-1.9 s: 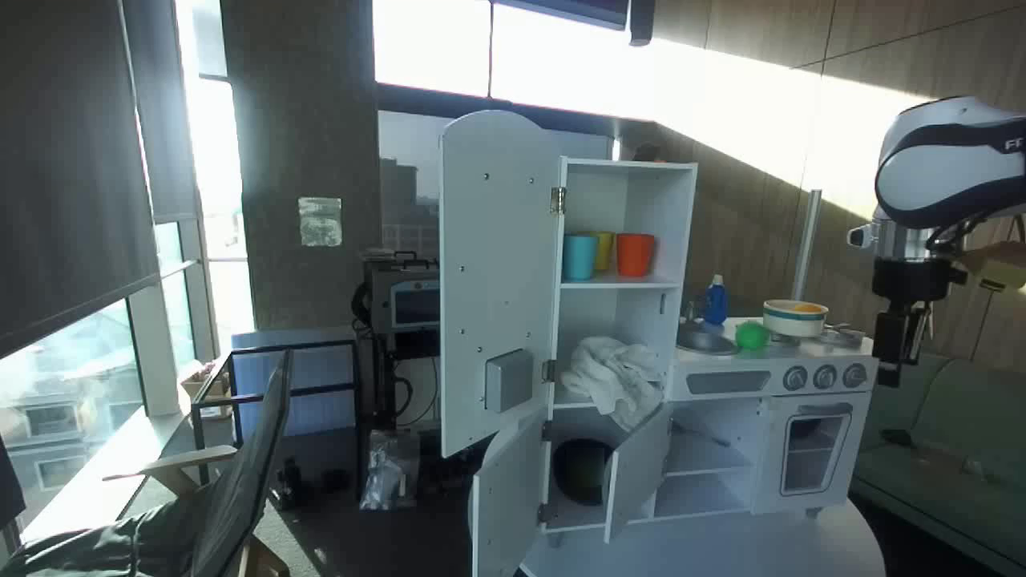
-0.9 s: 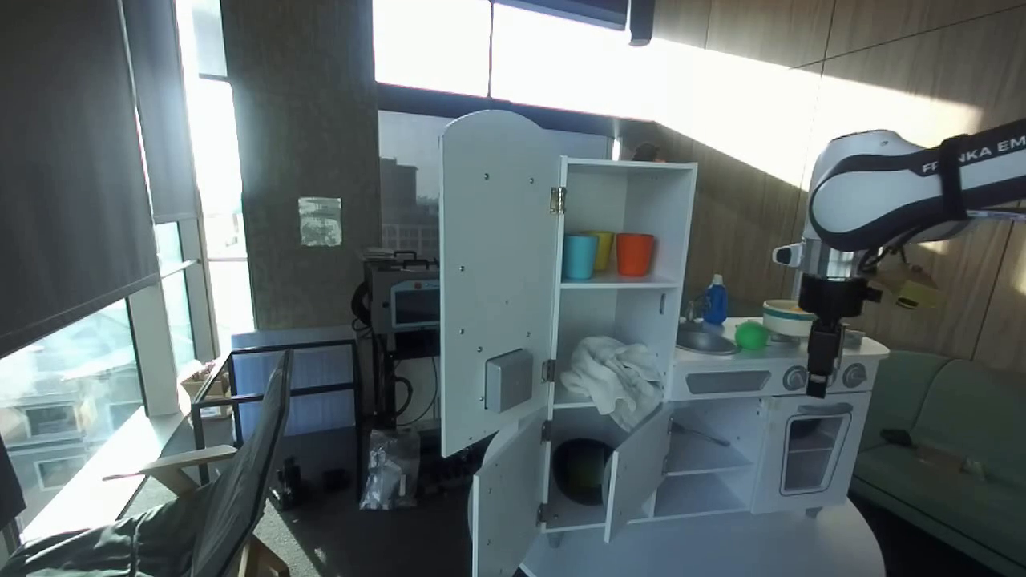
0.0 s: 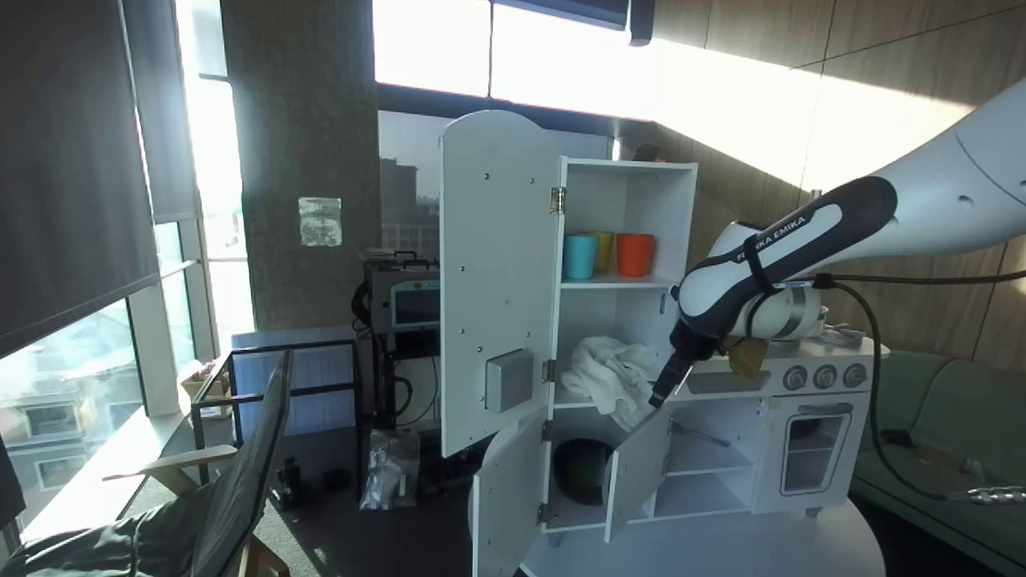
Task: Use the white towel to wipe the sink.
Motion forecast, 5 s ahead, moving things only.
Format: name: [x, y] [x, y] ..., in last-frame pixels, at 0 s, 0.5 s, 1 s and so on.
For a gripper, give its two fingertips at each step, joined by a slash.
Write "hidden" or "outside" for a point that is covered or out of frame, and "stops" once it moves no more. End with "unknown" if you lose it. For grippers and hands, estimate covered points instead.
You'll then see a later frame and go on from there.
white towel: [614, 378] [614, 378] [614, 378] [614, 378] [614, 377] [616, 375] [622, 370] [624, 358] [645, 364] [716, 360] [769, 312]
small white cabinet door: [638, 470] [638, 470] [638, 470] [638, 470] [638, 470] [638, 470] [638, 470] [639, 470] [643, 472] [650, 476] [659, 480]
gripper: [671, 382]/[656, 405] [654, 373]/[637, 399] [631, 358]/[614, 385] [621, 365]/[603, 390] [618, 378]/[607, 396] [613, 384]/[611, 387] [623, 380]/[621, 383] [623, 319]/[621, 322] [657, 347]/[657, 349] [732, 334]/[731, 336] [784, 273]/[782, 275]

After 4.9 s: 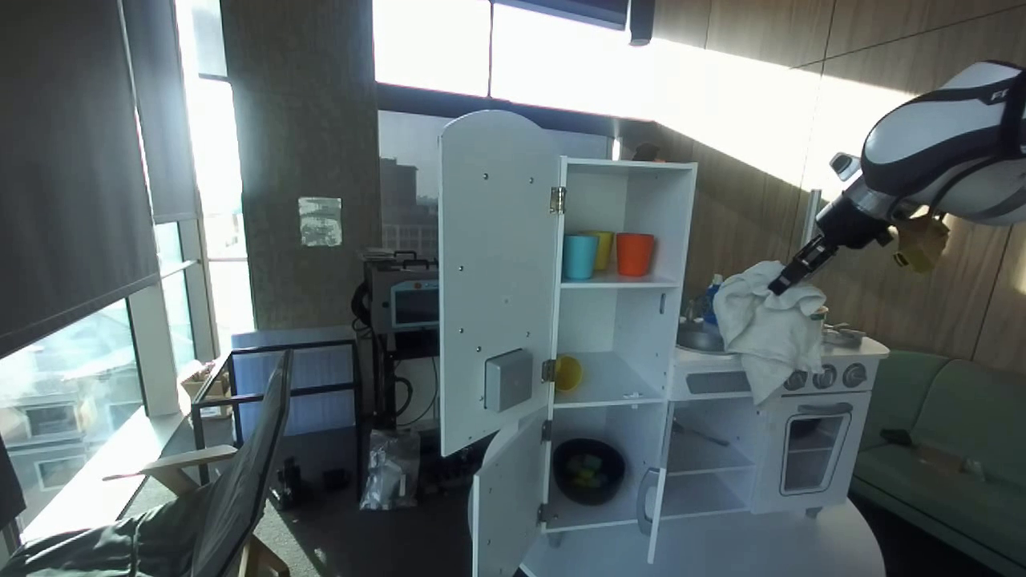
white towel: [768, 324] [768, 285] [726, 298] [717, 319] [708, 337] stops
gripper: [777, 289]/[774, 292] [779, 248]/[777, 250] [736, 268]/[733, 270] [710, 323]/[708, 324] [696, 356]/[695, 357] [691, 354]/[689, 356] [699, 361]/[698, 362] [687, 354]/[686, 356] [701, 359]/[700, 361] [688, 349]/[687, 351] [687, 348]/[688, 350]

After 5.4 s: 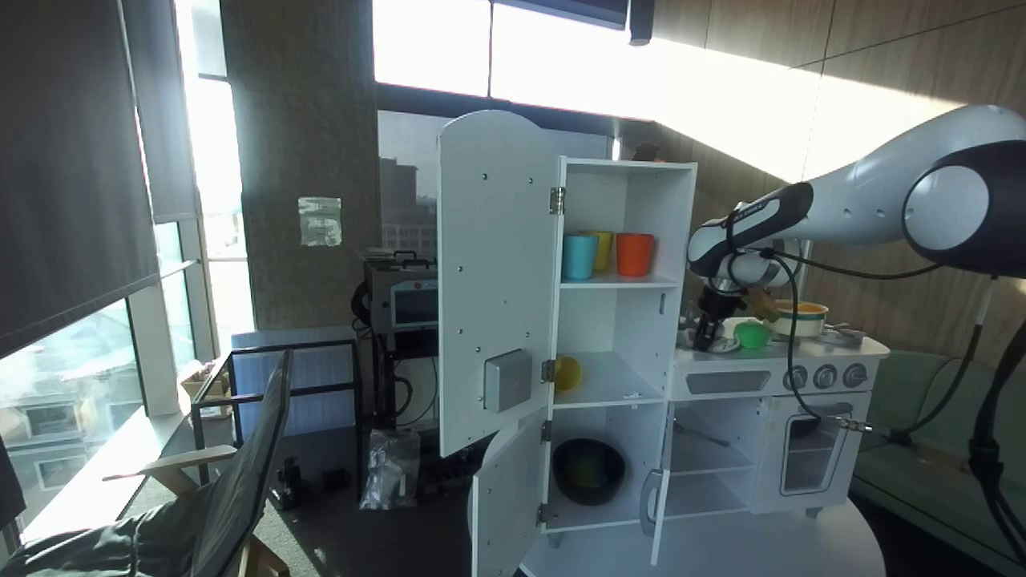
white towel: [705, 337] [708, 334] [718, 326] [730, 345] [708, 401] [664, 434] [637, 392] [644, 362] [633, 367] [628, 371] [624, 375]
small white cabinet door: [661, 481] [661, 481] [661, 481] [661, 481] [660, 481] [648, 475] [620, 459] [613, 449] [616, 454] stops
gripper: [696, 358]/[695, 360] [700, 343]/[700, 345] [727, 310]/[727, 312] [737, 321]/[738, 323] [723, 387]/[726, 390] [660, 397]/[661, 402] [643, 350]/[643, 355] [651, 313]/[651, 318] [634, 335]/[634, 339] [614, 334]/[613, 344] [614, 325]/[612, 355]

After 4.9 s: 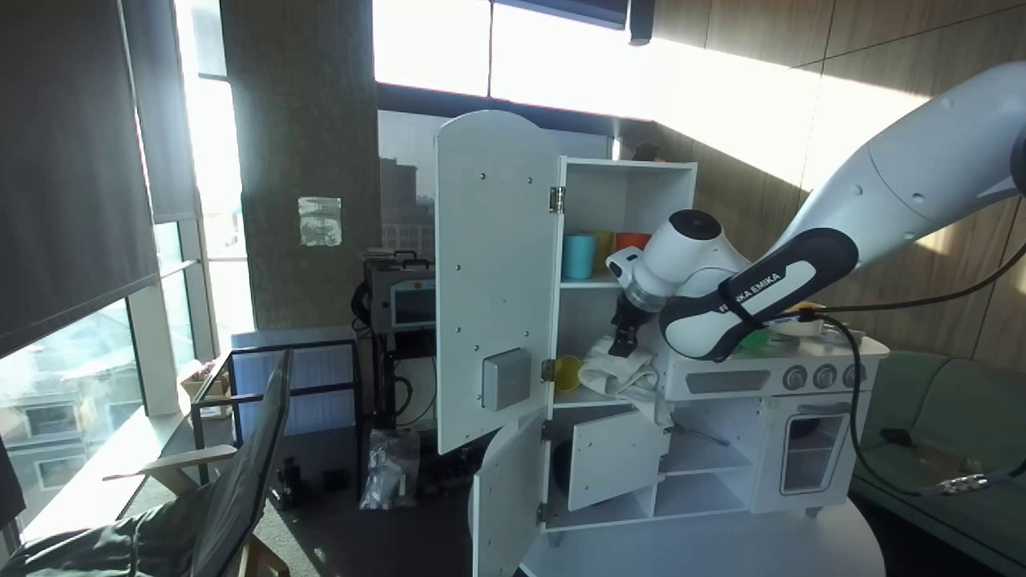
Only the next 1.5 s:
gripper: [614, 325]/[613, 352] [590, 345]/[592, 379] [646, 342]/[654, 368] [733, 347]/[742, 372]

